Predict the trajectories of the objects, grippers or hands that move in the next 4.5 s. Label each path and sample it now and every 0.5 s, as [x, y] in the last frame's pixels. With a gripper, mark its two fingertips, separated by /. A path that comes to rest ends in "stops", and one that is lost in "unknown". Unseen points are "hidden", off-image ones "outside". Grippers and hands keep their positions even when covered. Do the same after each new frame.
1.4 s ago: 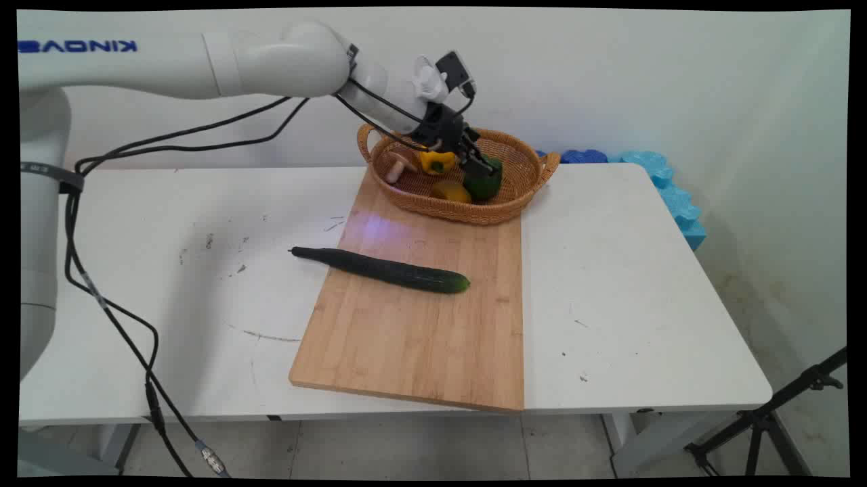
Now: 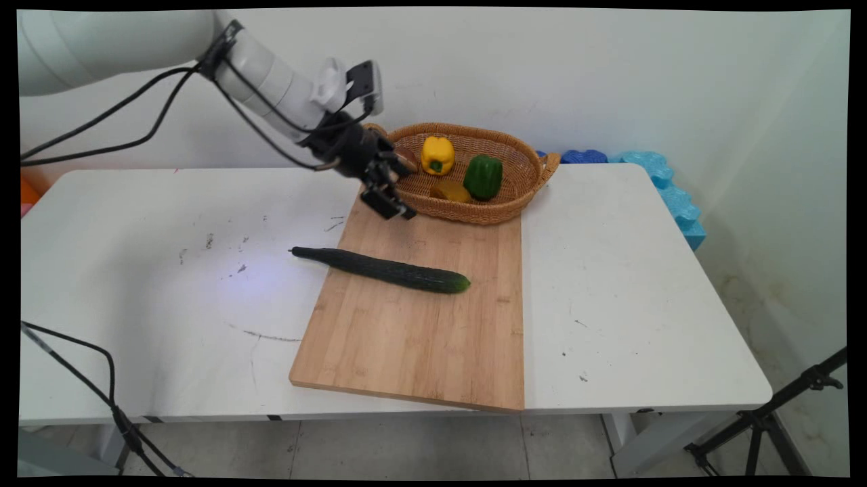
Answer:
long dark green cucumber: [389, 272] [389, 272] [389, 272] [389, 271] [391, 268] [395, 257] [405, 226] [421, 182] [432, 153] [441, 143]
black robot gripper: [410, 215]/[410, 173] [384, 241]/[393, 198] [358, 266]/[375, 223] [360, 275]/[373, 243] [370, 273]/[375, 254] [376, 263]/[379, 248] [386, 232]/[387, 217] [402, 191]/[402, 176] [415, 164]/[413, 149] [425, 155]/[422, 139]

